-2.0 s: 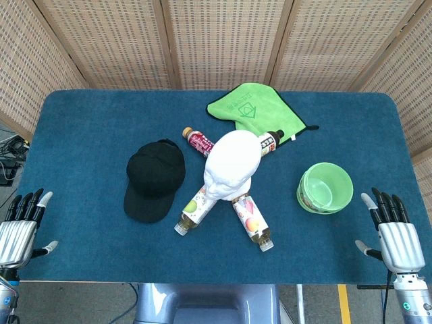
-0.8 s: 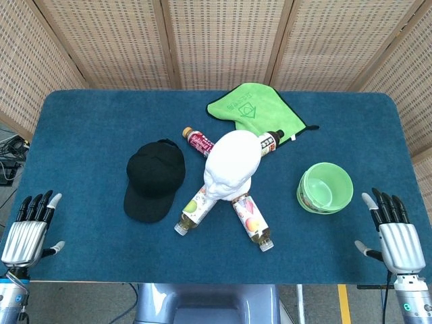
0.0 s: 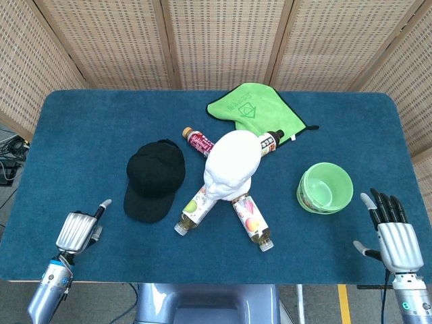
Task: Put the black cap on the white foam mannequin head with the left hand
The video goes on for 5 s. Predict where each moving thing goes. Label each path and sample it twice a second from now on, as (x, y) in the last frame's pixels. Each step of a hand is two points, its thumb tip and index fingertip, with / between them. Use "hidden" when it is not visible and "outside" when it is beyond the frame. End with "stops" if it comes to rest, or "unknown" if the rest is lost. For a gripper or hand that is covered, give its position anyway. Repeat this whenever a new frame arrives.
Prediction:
black cap: (155, 180) (155, 180) (155, 180) (159, 177) (160, 177) (160, 176) (161, 173) (160, 165) (166, 145) (183, 121) (225, 125)
left robot hand: (101, 227)/(110, 200) (112, 223)/(123, 198) (125, 221)/(137, 194) (134, 215)/(145, 189) (139, 213)/(148, 193) (141, 210)/(149, 192) (143, 205)/(149, 190) (143, 195)/(148, 181) (145, 177)/(150, 162) (156, 156)/(162, 139) (197, 159)/(204, 141)
right robot hand: (354, 242)/(361, 194) (355, 241)/(362, 193) (356, 240)/(364, 192) (356, 240)/(365, 192) (355, 239)/(365, 191) (354, 239)/(364, 191) (355, 238)/(365, 190) (357, 237)/(369, 189) (359, 236)/(373, 188) (361, 235)/(376, 187) (367, 234)/(386, 185)

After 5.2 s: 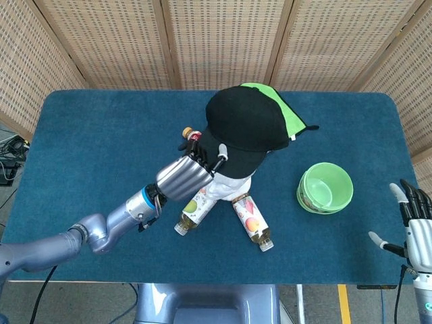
black cap: (244, 130) (246, 150) (240, 155) (233, 158) (228, 161) (229, 163) (227, 164) (226, 163) (226, 162) (225, 161) (223, 165)
left robot hand: (216, 164)/(223, 145) (223, 180)/(230, 163) (217, 184)/(223, 167) (211, 186)/(215, 170) (208, 188)/(208, 175) (208, 187)/(207, 173) (205, 185)/(203, 172) (204, 183)/(202, 170) (205, 182)/(202, 168) (204, 179)/(200, 165) (201, 181)/(197, 168)

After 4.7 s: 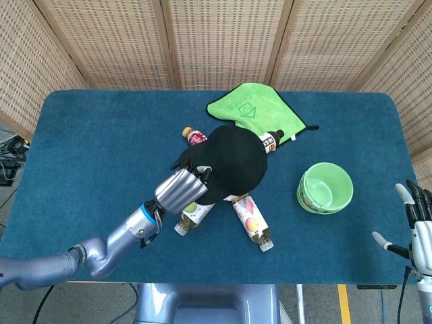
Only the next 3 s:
left robot hand: (203, 181)/(199, 167) (200, 181)/(196, 168) (196, 182)/(191, 170) (194, 183)/(192, 171) (190, 184)/(192, 170) (170, 188)/(188, 157) (121, 215)/(132, 170)
right robot hand: (373, 233)/(396, 184) (373, 233)/(396, 184) (372, 233)/(395, 184) (372, 233)/(395, 184) (372, 233)/(396, 184) (371, 234)/(394, 185) (365, 237)/(381, 189)

